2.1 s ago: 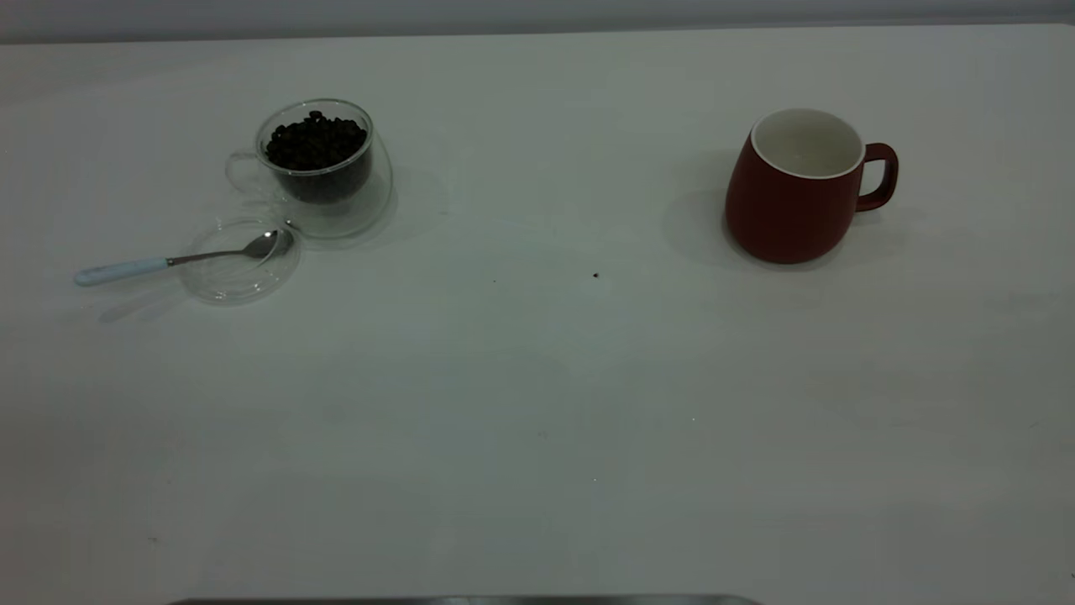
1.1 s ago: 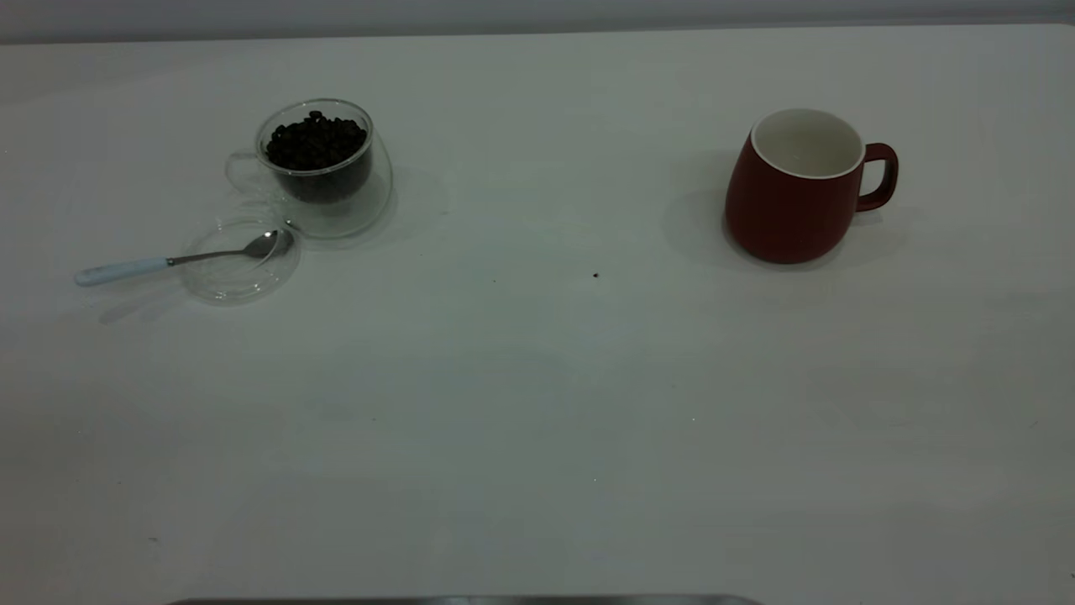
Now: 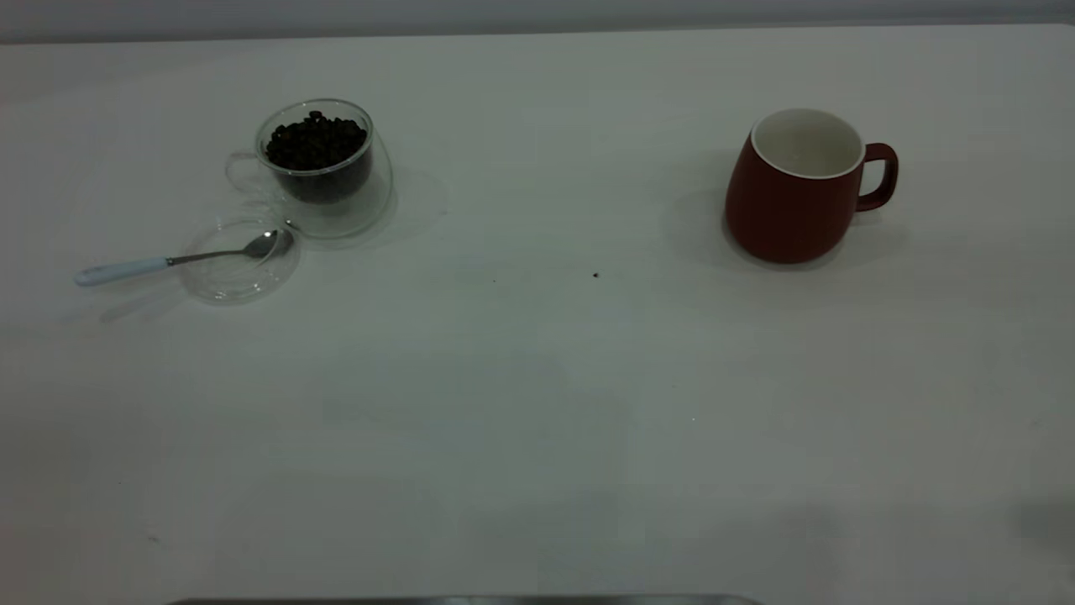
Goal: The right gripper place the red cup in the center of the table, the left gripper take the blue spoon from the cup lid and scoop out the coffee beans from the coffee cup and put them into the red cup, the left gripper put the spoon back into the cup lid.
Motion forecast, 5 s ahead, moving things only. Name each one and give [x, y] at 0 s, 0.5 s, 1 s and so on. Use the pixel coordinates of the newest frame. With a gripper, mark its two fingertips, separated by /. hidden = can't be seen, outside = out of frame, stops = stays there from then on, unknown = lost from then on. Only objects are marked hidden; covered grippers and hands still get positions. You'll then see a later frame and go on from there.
red cup: [801, 185] [801, 185] [801, 185] [799, 185] [766, 182] [673, 181] [605, 192] [584, 195] stops
robot's right gripper: outside outside [1023, 176]/[1061, 126] [925, 201]/[940, 146] [833, 211]/[843, 154] [725, 192]/[741, 136] [641, 204]/[651, 142] [852, 3]/outside outside outside outside

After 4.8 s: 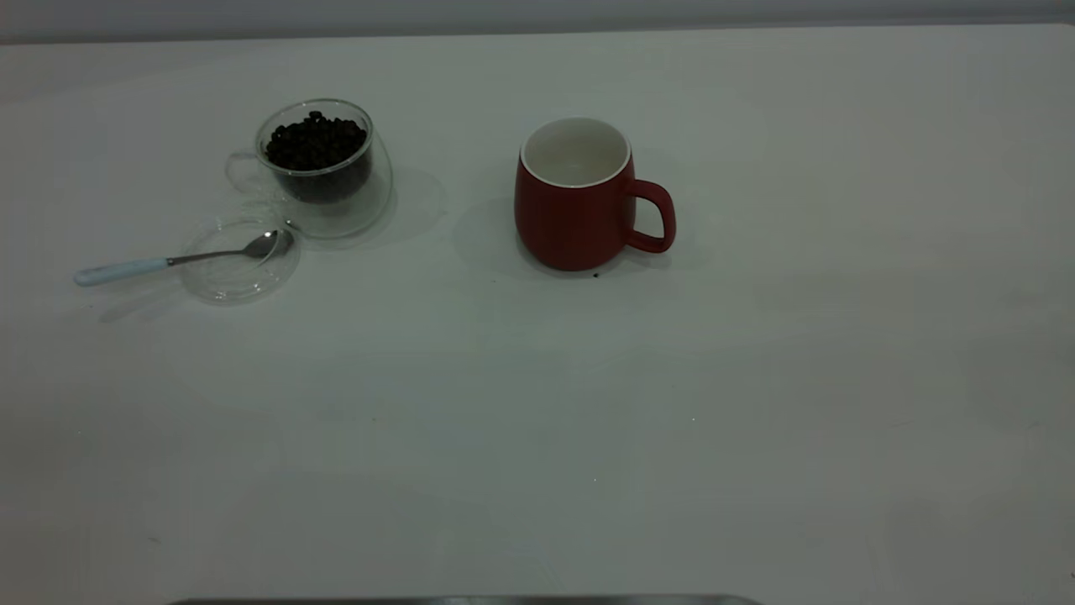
robot's left gripper: outside outside outside outside outside outside outside outside outside outside [43, 315]/[48, 264]

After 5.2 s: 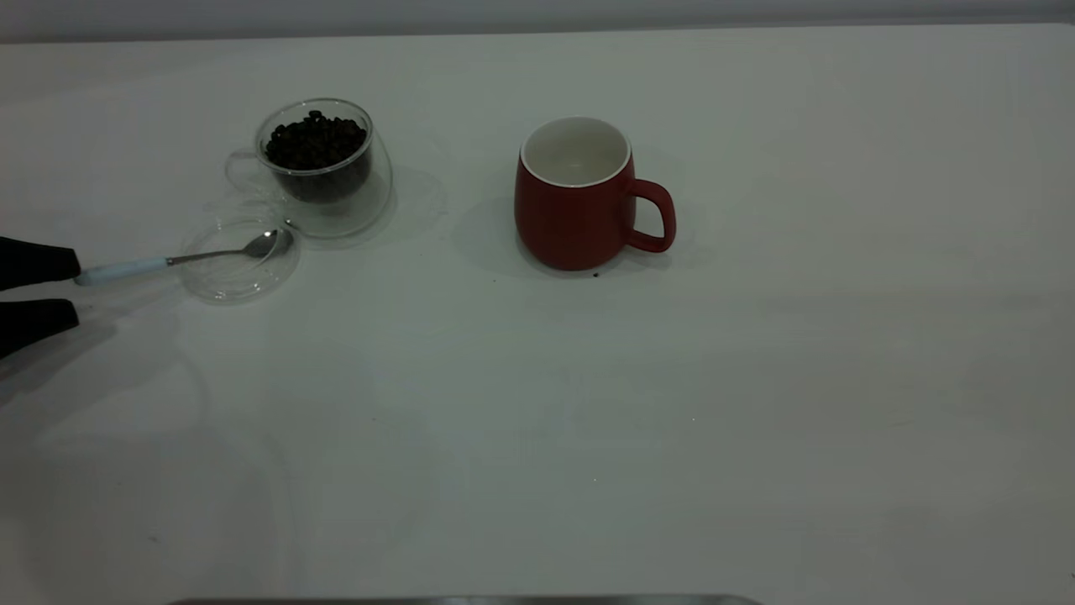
blue-handled spoon: [186, 259] [186, 259] [187, 257] [191, 256] [192, 255] [164, 233] [149, 146] [171, 113] [204, 122] [215, 134] [215, 140]
robot's left gripper: [58, 321]/[60, 271] [63, 298]/[64, 250] [117, 281]/[121, 234] [119, 265]/[120, 251] [121, 273]/[122, 262] [85, 247]/[87, 236] [38, 132]/[37, 121] [148, 122]/[152, 118] [153, 107]/[158, 104] [154, 132]/[159, 126] [155, 137]/[159, 125]

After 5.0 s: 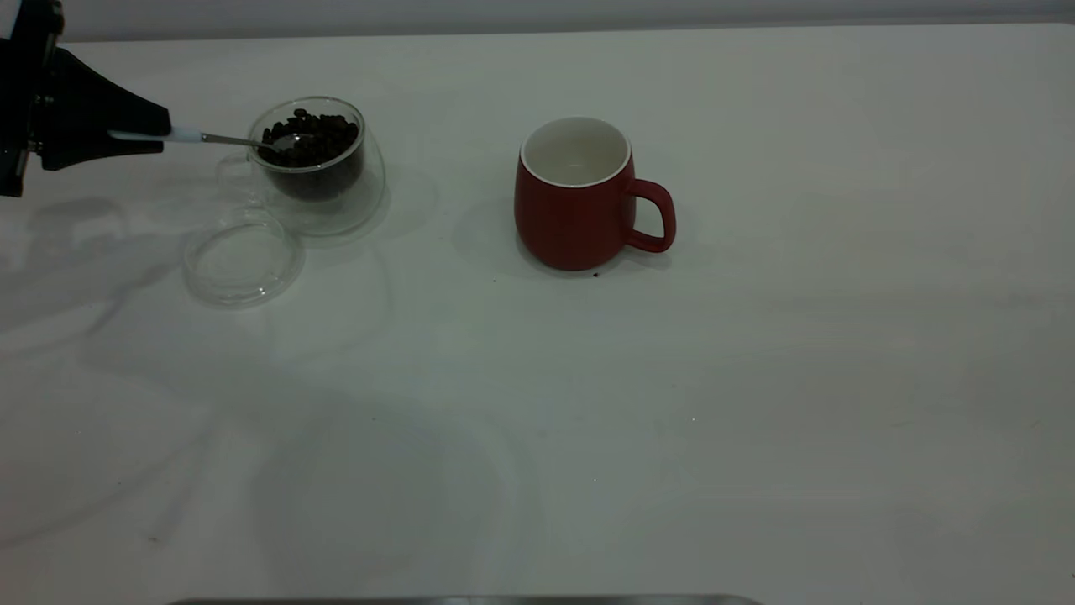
blue-handled spoon: [215, 140] [217, 140] [218, 143] [200, 129] [193, 108] [210, 104] [249, 103] [344, 89] [431, 90] [455, 103] [480, 117]
robot's left gripper: [154, 136]/[159, 125] [159, 136]/[163, 124] [171, 150]/[174, 137] [128, 136]/[129, 122] [120, 116]/[119, 102] [120, 116]/[119, 101] [180, 119]/[180, 104] [286, 94]/[286, 79] [376, 95]/[377, 79] [397, 90]/[399, 75] [412, 107]/[415, 95]

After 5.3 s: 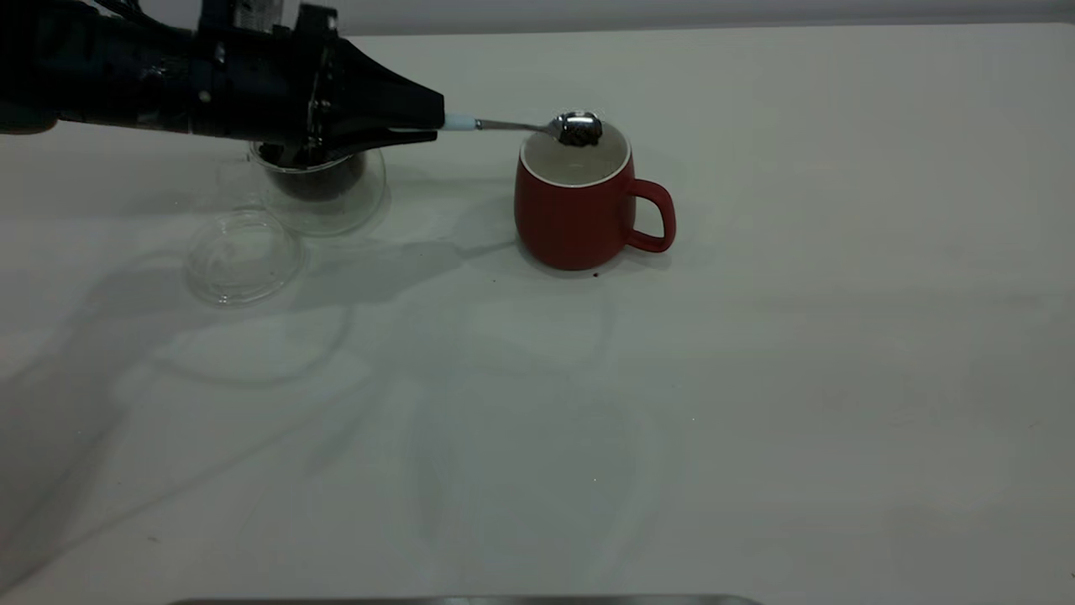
blue-handled spoon: [495, 126] [490, 121] [467, 75] [293, 59] [114, 150] [95, 222] [145, 241] [189, 248] [197, 253] [207, 264] [207, 264]
robot's left gripper: [439, 124]/[444, 115] [436, 120]/[440, 116] [426, 89]/[430, 81] [214, 39]/[214, 26] outside outside [49, 253]/[50, 240] [124, 250]/[127, 239] [123, 268]/[136, 233] [43, 274]/[79, 229] outside

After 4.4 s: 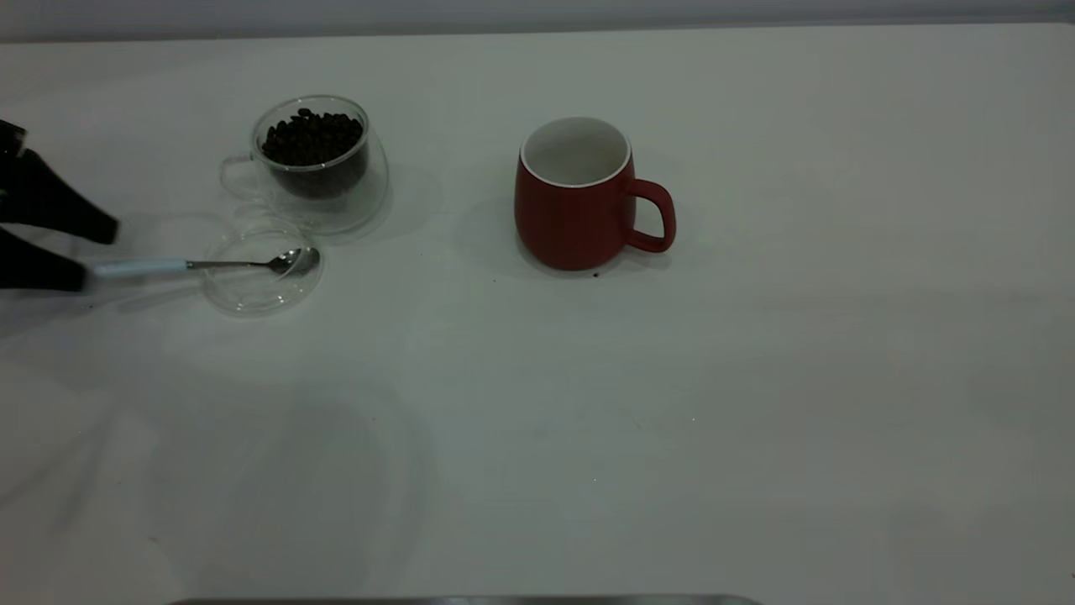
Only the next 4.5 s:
robot's left gripper: [64, 279]/[97, 234] outside outside outside outside outside outside outside outside outside

